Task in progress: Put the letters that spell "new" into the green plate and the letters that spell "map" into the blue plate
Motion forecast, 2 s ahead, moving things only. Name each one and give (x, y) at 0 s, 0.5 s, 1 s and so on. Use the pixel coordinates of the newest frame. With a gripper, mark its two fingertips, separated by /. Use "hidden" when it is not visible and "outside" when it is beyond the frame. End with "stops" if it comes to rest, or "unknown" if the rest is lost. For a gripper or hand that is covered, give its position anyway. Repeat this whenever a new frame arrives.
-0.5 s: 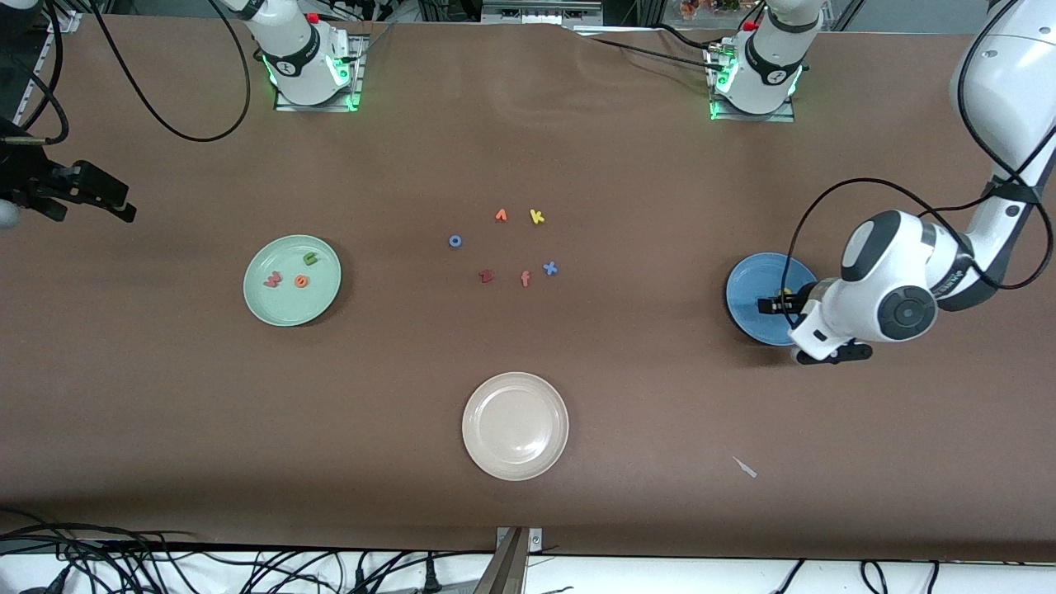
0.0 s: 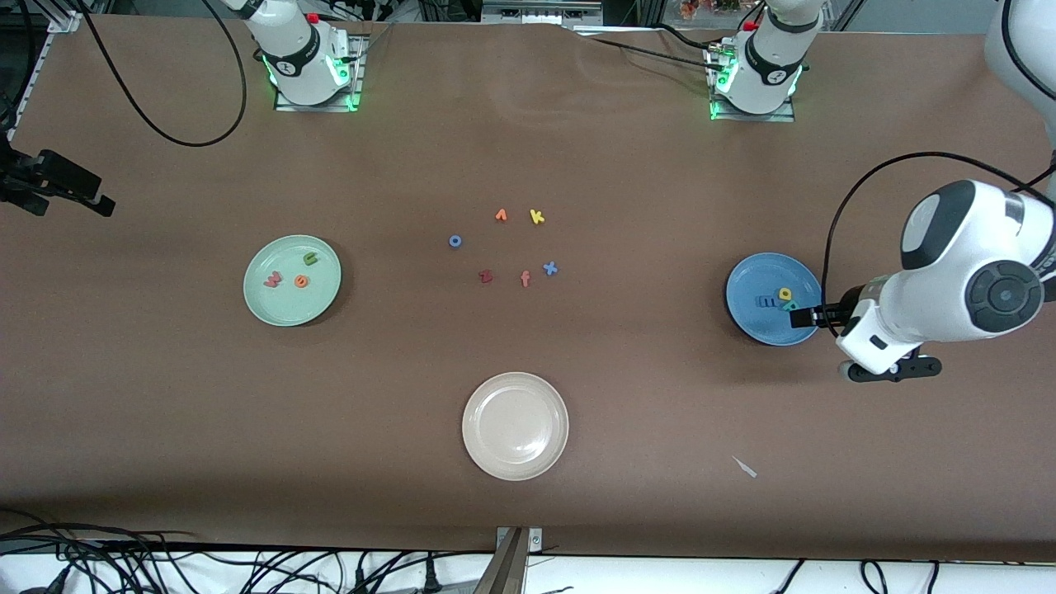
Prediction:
robot's left gripper: (797, 318)/(849, 313) (808, 318)/(865, 317) (837, 302)/(894, 300) stops

